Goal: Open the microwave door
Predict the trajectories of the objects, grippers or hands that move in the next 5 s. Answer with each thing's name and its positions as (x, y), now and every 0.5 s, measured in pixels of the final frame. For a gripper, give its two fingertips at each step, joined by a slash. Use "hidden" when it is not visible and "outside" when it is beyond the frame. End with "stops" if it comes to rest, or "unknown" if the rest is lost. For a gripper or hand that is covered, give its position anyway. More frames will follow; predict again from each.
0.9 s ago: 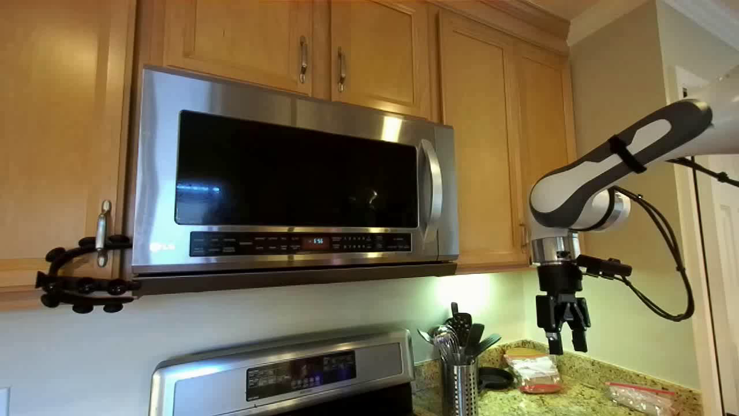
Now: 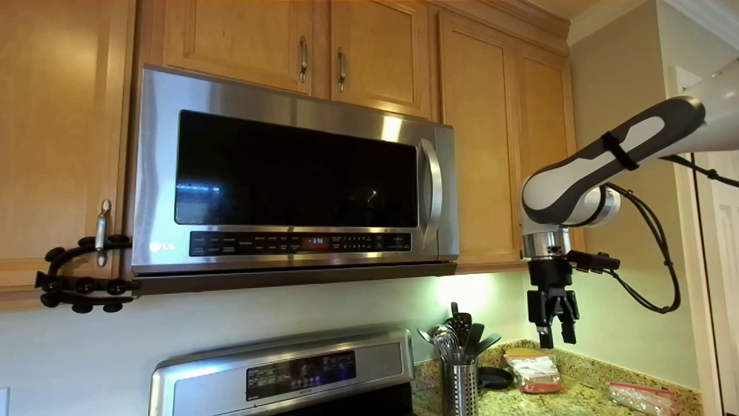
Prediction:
gripper: (570, 344)/(550, 349) (531, 295)/(514, 305) (487, 251)/(470, 261) (482, 247)/(466, 257) (466, 226)/(444, 234) (452, 201)/(427, 204) (453, 187)/(430, 189) (441, 193)/(430, 194) (441, 194)/(430, 194) (442, 200)/(431, 200) (442, 203)/(425, 206)

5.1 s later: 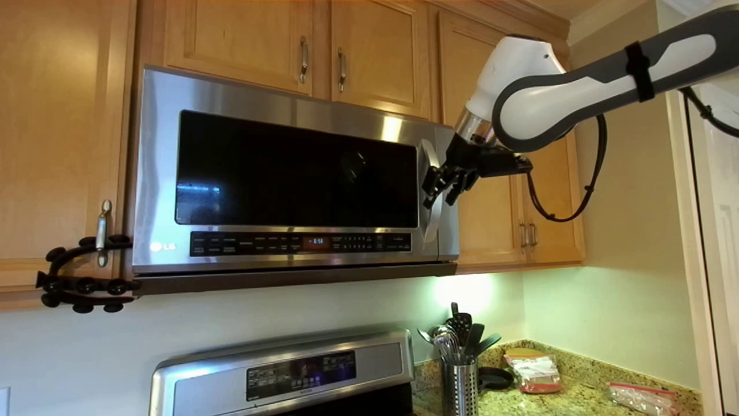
gripper: (448, 203)/(428, 206) (463, 196)/(437, 200) (452, 195)/(427, 198) (444, 199)/(427, 200) (438, 200)/(428, 200) (438, 200)/(428, 200) (438, 200)/(428, 200) (438, 200)/(429, 200) (448, 197)/(439, 199) (460, 193)/(444, 197) (472, 204)/(447, 209)

